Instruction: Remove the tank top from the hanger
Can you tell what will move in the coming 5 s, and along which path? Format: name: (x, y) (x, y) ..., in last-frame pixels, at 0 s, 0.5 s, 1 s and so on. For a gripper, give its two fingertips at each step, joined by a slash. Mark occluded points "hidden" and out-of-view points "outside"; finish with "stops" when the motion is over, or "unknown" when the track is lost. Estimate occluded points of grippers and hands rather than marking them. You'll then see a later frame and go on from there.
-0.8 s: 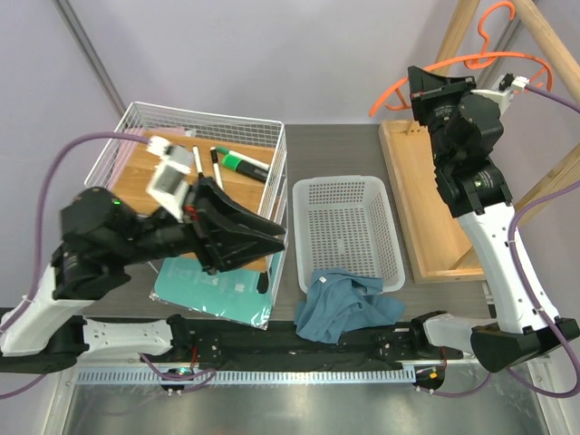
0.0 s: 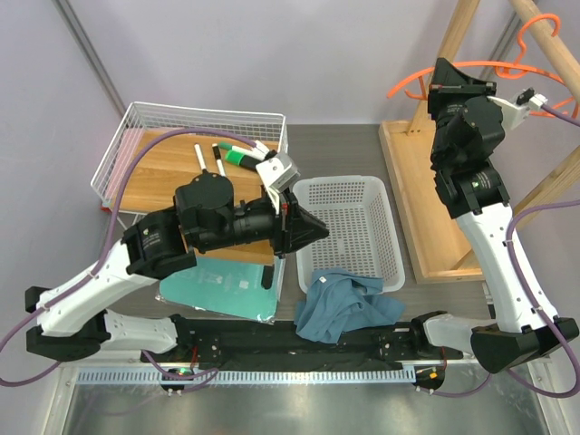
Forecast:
orange plastic hanger: (489, 80) (501, 86) (504, 107) (509, 114) (510, 114) (509, 107) stops
blue tank top: (345, 305) (345, 305) (345, 305) (345, 305) (345, 305) (345, 305) (345, 305) (345, 305) (346, 306) (346, 284) (342, 216)
left gripper: (326, 226)/(329, 234) (337, 208)/(341, 216) (323, 227)/(320, 250) (317, 229)/(306, 264) (319, 227)/(306, 267) (309, 234)/(296, 274) (305, 246)/(293, 285) (282, 270)/(266, 309) (271, 280)/(256, 317) (264, 282)/(251, 317) (269, 281)/(259, 314)
right gripper: (439, 58)/(442, 67) (457, 57)/(458, 67) (462, 71)/(462, 81) (451, 92)/(478, 104) (421, 137)/(483, 144) (372, 232)/(387, 249) (361, 264)/(376, 274) (330, 284)/(344, 293) (330, 282)/(341, 290) (337, 253)/(341, 258) (346, 165)/(349, 170)

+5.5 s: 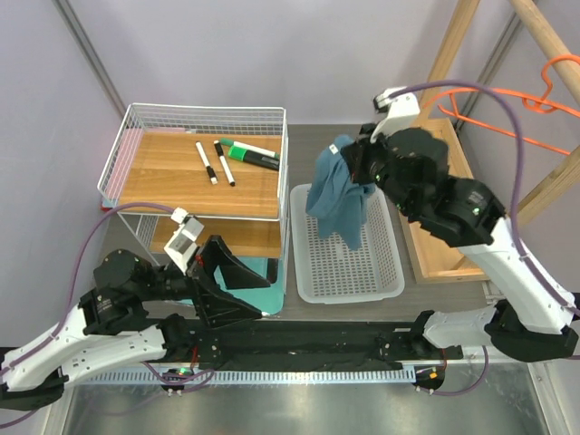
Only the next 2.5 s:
blue tank top: (341, 191) (348, 266) stops
left gripper: (271, 285)/(262, 314) (276, 292)/(270, 319) (269, 295)/(265, 317) (266, 301)/(261, 319) (273, 308)/(264, 323) (276, 311)/(265, 327)
right gripper: (341, 150)/(344, 156) (350, 248)/(354, 255) (327, 241)/(337, 253) (321, 263)/(345, 282) (330, 271)/(343, 289) (335, 266)/(333, 279)

